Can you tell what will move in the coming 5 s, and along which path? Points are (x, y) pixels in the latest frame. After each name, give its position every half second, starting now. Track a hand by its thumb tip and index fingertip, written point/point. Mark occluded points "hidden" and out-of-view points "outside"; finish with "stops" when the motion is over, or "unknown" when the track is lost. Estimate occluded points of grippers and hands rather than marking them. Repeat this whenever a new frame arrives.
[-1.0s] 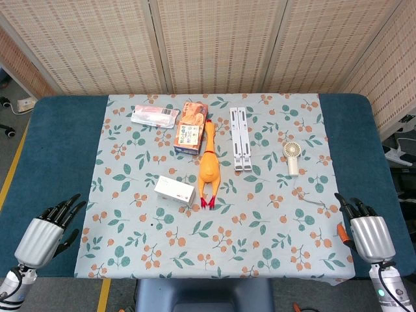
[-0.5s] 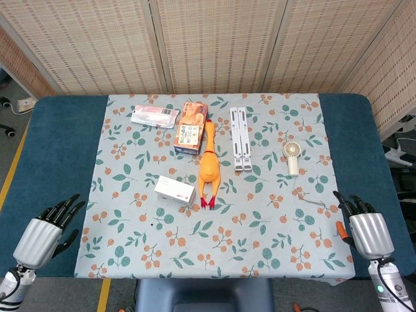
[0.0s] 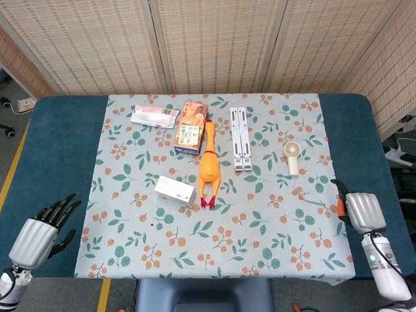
right hand: (340, 200)/(332, 181) (315, 185)/(306, 167) (306, 179)/(299, 163) (306, 176)/(300, 160) (305, 176)/(299, 160) (303, 175)/(297, 159) stops

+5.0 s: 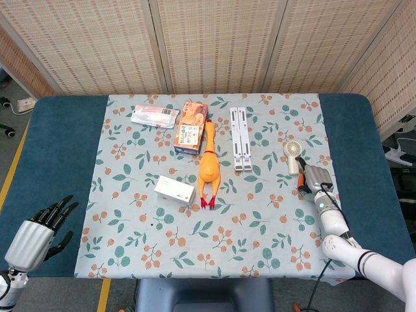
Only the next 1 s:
right hand: (300, 174)/(296, 158) (298, 175)/(290, 158) (333, 195)/(327, 173)

